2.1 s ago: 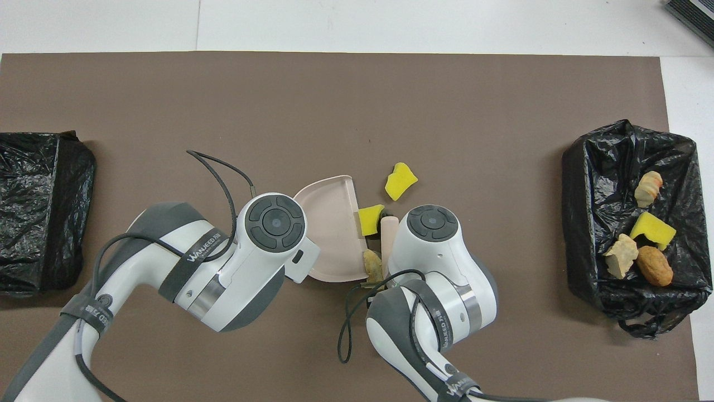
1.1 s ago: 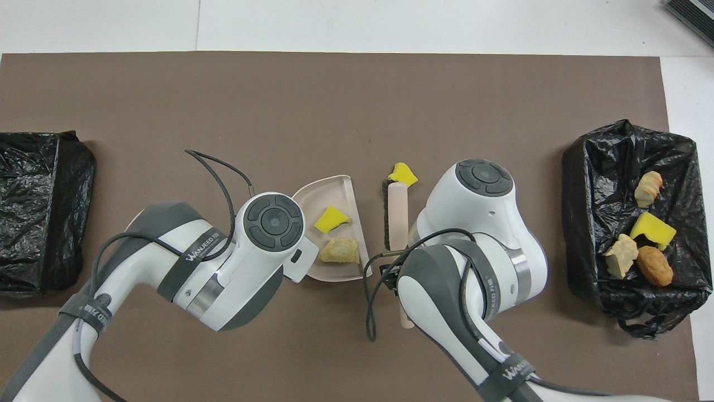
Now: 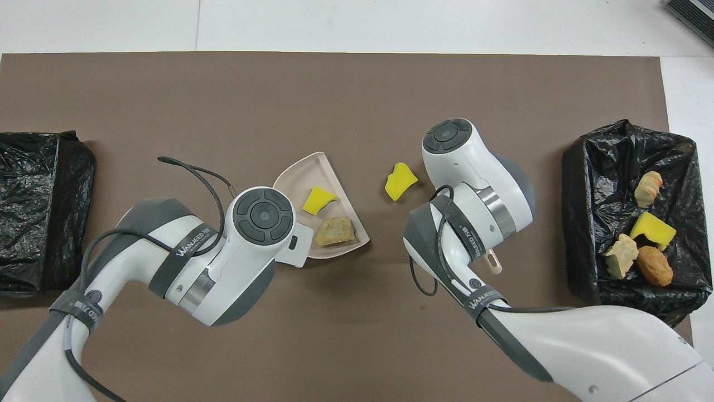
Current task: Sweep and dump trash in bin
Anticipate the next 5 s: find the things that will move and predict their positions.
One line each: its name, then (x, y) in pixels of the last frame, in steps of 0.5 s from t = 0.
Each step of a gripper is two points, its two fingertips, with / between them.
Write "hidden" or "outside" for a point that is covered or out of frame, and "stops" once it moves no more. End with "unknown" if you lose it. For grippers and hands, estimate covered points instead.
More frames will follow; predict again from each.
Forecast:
beige dustpan: (302, 216) (300, 214) (296, 209) (297, 209) (296, 208) (293, 207) (289, 213) (287, 210) (289, 200) stops
beige hand brush: (465, 214) (424, 228) (383, 256) (388, 254) (402, 248) (429, 235) (425, 237) (425, 237) (422, 232) (412, 233) (401, 229)
small yellow sponge piece: (319, 200) (318, 199) (300, 194) (301, 195) (301, 195) (300, 195) (294, 200) (293, 198) (296, 187) stops
larger yellow-green sponge piece: (400, 181) (376, 186) (334, 185) (342, 177) (344, 175) (345, 176) (344, 178) (344, 178) (349, 171) stops
tan bread piece: (335, 231) (334, 232) (328, 224) (326, 229) (325, 230) (321, 231) (317, 236) (318, 231) (323, 217) (319, 223) (318, 222)
robot's left gripper: (251, 247)/(245, 234) (251, 247)/(245, 234) (246, 243)/(240, 230) (242, 237)/(237, 223) (238, 230)/(233, 216) (237, 234)/(233, 220) (233, 243)/(228, 230) (235, 242)/(228, 229) (241, 235)/(234, 222) (235, 240)/(229, 227) (234, 236)/(228, 223)
robot's right gripper: (483, 237)/(472, 242) (443, 253)/(432, 258) (395, 283)/(385, 288) (416, 283)/(406, 288) (456, 267)/(445, 272) (440, 264)/(430, 267) (435, 266)/(425, 270) (435, 266)/(425, 270) (436, 262)/(425, 266) (422, 266)/(411, 268) (410, 259)/(399, 260)

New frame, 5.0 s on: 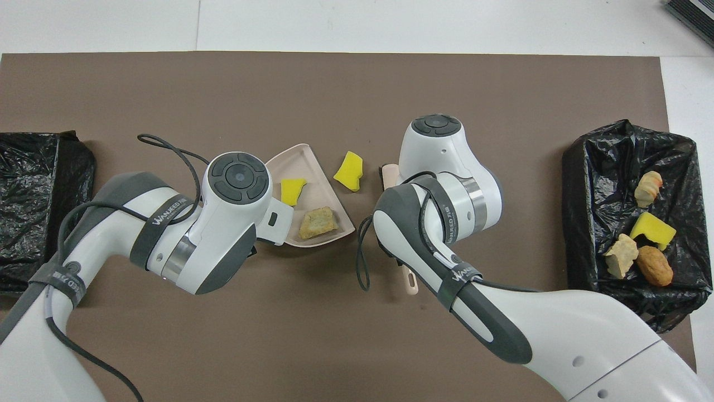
beige dustpan: (286, 204) (287, 201) (287, 201) (285, 200) (265, 200) (218, 201) (124, 198) (38, 198) (0, 213) hidden hidden
beige hand brush: (400, 229) (383, 214) (359, 227) (379, 231) (427, 224) (483, 230) (476, 265) (406, 307) (357, 344) hidden hidden
small yellow sponge piece: (292, 190) (293, 187) (293, 186) (292, 187) (277, 187) (228, 186) (135, 179) (47, 181) hidden hidden hidden
larger yellow-green sponge piece: (349, 171) (348, 171) (324, 182) (315, 188) (299, 192) (252, 196) (160, 193) (75, 194) hidden hidden hidden
tan bread piece: (318, 222) (319, 219) (315, 219) (309, 223) (288, 228) (236, 234) (145, 234) (62, 237) hidden hidden hidden
robot's left gripper: (234, 236)/(228, 223) (236, 232)/(229, 219) (236, 232)/(230, 219) (237, 224)/(234, 210) (198, 208)/(198, 193) (112, 204)/(114, 187) (22, 199)/(23, 181) outside outside outside outside
robot's right gripper: (410, 258)/(399, 260) (395, 240)/(384, 242) (371, 259)/(360, 262) (395, 260)/(384, 263) (448, 253)/(436, 256) (514, 269)/(502, 270) (507, 301)/(494, 303) (414, 334)/(401, 335) (373, 365)/(360, 365) (370, 377)/(358, 378) (365, 382)/(353, 383)

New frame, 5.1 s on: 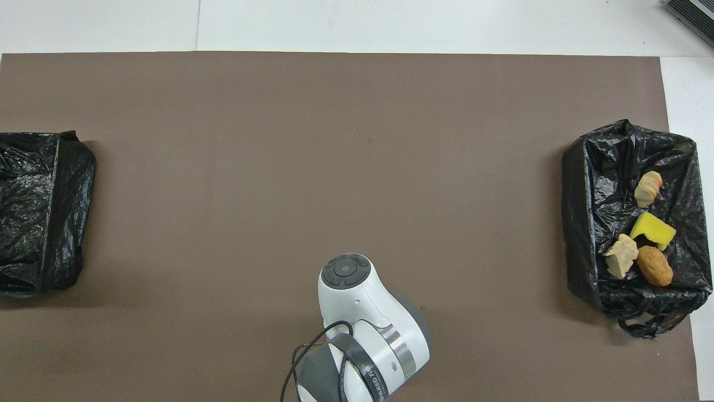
beige dustpan: hidden hidden hidden hidden (70, 178) (161, 174) (260, 163) (310, 165) (336, 173) (349, 182) (352, 189)
tan bread piece: hidden (6, 240) (12, 252) (19, 255) (19, 255) hidden (19, 255) stops
robot's left gripper: outside outside outside outside outside (120, 191)/(117, 174) (220, 213)/(208, 201) (299, 218)/(284, 214) (336, 231)/(322, 229) (348, 235)/(333, 232) (354, 242)/(340, 241)
robot's right gripper: (365, 381)/(353, 382) (366, 381)/(347, 382) (403, 337)/(357, 337) (487, 269)/(441, 274) (543, 230)/(496, 240) (609, 203)/(561, 214) (679, 179)/(624, 184) outside/(680, 184) outside/(675, 208) outside/(671, 204) outside/(667, 198)

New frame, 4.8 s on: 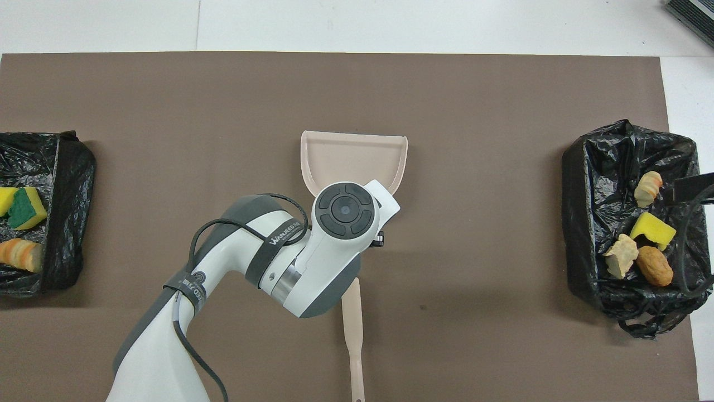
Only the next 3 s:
robot's left gripper: (354, 240)/(339, 238) (353, 243)/(336, 242) (338, 232)/(294, 232) (248, 217)/(201, 218) (167, 222)/(115, 219) (95, 202)/(29, 190) (82, 183)/(16, 173)
robot's right gripper: outside/(670, 199) outside/(653, 184) (704, 179)/(640, 178) (702, 179)/(637, 179) (699, 179)/(635, 179) (699, 184)/(635, 185) (703, 189)/(640, 188)

